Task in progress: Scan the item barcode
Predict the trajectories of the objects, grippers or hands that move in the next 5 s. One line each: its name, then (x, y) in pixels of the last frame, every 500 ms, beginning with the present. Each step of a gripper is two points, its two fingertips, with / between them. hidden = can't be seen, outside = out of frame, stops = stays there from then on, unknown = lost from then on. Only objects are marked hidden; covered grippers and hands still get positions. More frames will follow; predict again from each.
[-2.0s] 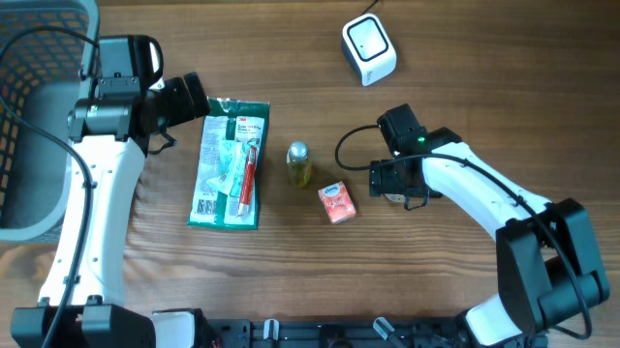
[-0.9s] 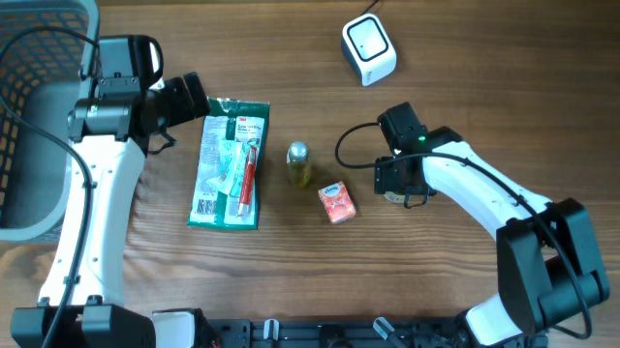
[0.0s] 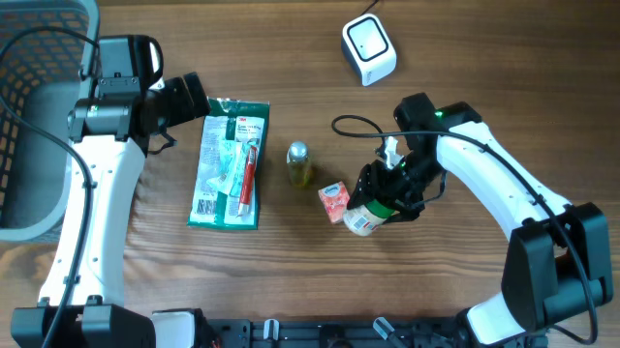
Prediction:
white jar with green lid: (366, 215) (360, 221) (356, 219) (356, 220) (353, 217) (371, 174) hidden (385, 33) (373, 13) (369, 10) (368, 8)
robot's right gripper: (350, 208)/(376, 221) (343, 212)/(367, 232) (339, 210)/(362, 231) (339, 211)/(362, 233) (337, 206)/(360, 229) (358, 168)/(386, 175) (375, 100)/(405, 101) (370, 30)/(401, 20) (362, 8)/outside (358, 15)/(386, 5) (358, 10)/(386, 0)

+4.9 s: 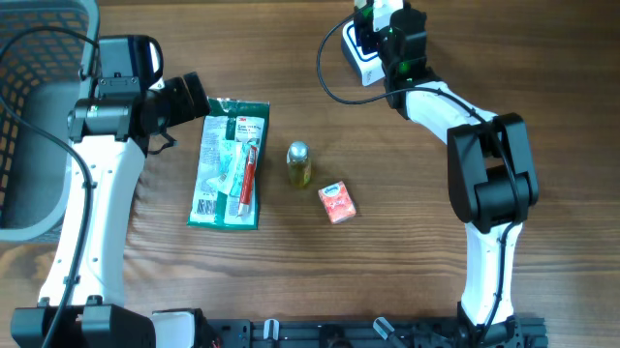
white jar with green lid: (367, 9) (376, 9) (409, 45) (432, 157) (458, 171) (470, 182) stops
robot's right gripper: (357, 10)/(386, 0) (360, 5)/outside (407, 71)/(442, 67) (420, 163)/(453, 169) (449, 171)/(479, 184) (457, 177)/(484, 192) (455, 169)/(499, 192) (414, 136)/(443, 146) (339, 189)/(363, 186) (350, 200)/(364, 198) (344, 203)/(359, 202)

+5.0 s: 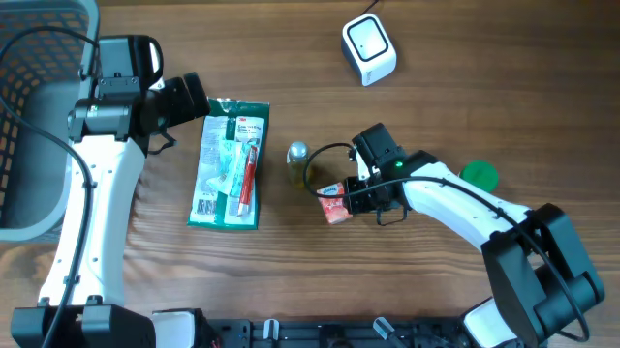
small red tissue pack: (335, 203) (335, 203) (335, 203) (346, 199) (353, 196) stops
robot's right gripper: (344, 203)/(359, 202) (340, 193)/(354, 191) (338, 201)/(349, 200) (362, 189)/(372, 190) (360, 192)/(376, 193) (361, 193)/(376, 195) (361, 193)/(376, 194) (357, 194)/(373, 195) (359, 199)/(371, 200) stops

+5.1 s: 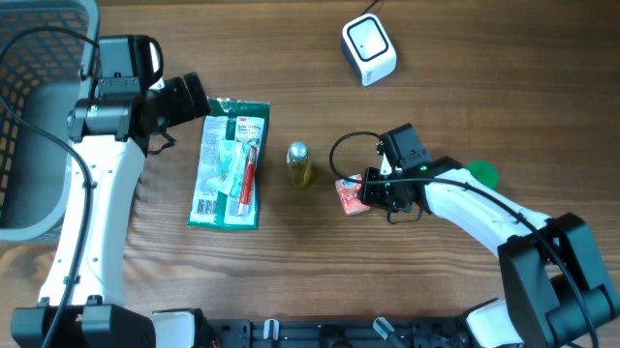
small red tissue pack: (353, 194) (352, 195) (353, 192) (354, 178) (354, 167) (359, 185) (364, 217) (366, 236) (364, 243) (361, 251) (359, 248)
robot's right gripper: (359, 195)/(369, 198) (357, 198)/(365, 200) (359, 196)/(359, 196) (353, 173)/(353, 173) (364, 168)/(363, 168) (371, 176)/(371, 176) (379, 212)/(379, 212) (377, 237)/(377, 237) (373, 249)/(373, 249) stops

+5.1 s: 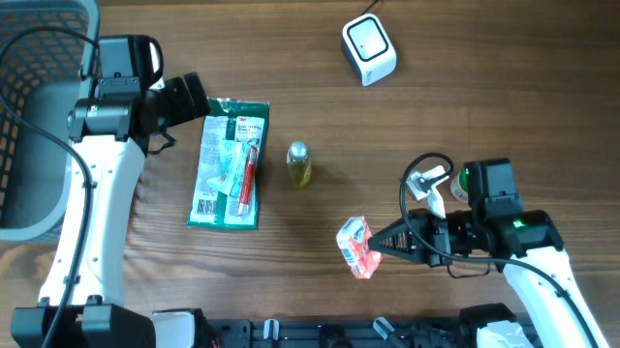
small red tissue pack: (358, 247) (356, 201) (371, 150) (387, 99) (403, 47) hidden (378, 23) (379, 29) hidden (384, 173) (396, 186)
robot's right gripper: (372, 242)/(371, 242) (370, 200)/(370, 200) (390, 174)/(391, 174) (428, 84)/(429, 85) (411, 50)/(412, 50) (385, 25)/(386, 25) (372, 30)/(373, 30) (380, 35)/(381, 35) (390, 98)/(391, 98) (389, 164)/(390, 164) (404, 181)/(405, 181)

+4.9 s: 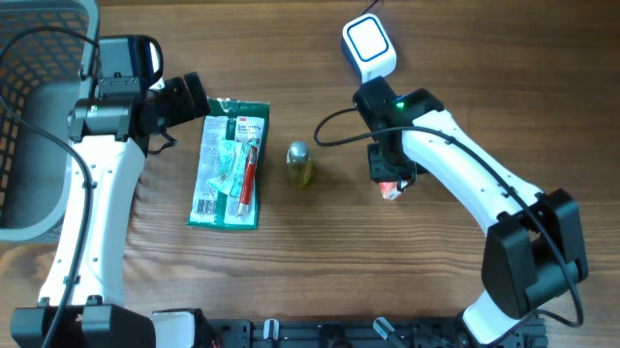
small red tissue pack: (390, 184) (419, 193) stops
robot's right gripper: (398, 176)/(398, 176) (420, 186)/(425, 186) (404, 181)/(446, 184) (386, 155)/(434, 164) (355, 156)/(400, 165) (334, 161)/(378, 166) (314, 164)/(358, 165) (312, 164)/(356, 164) (312, 164)/(356, 164) (311, 163)/(355, 162) (301, 128)/(349, 127)

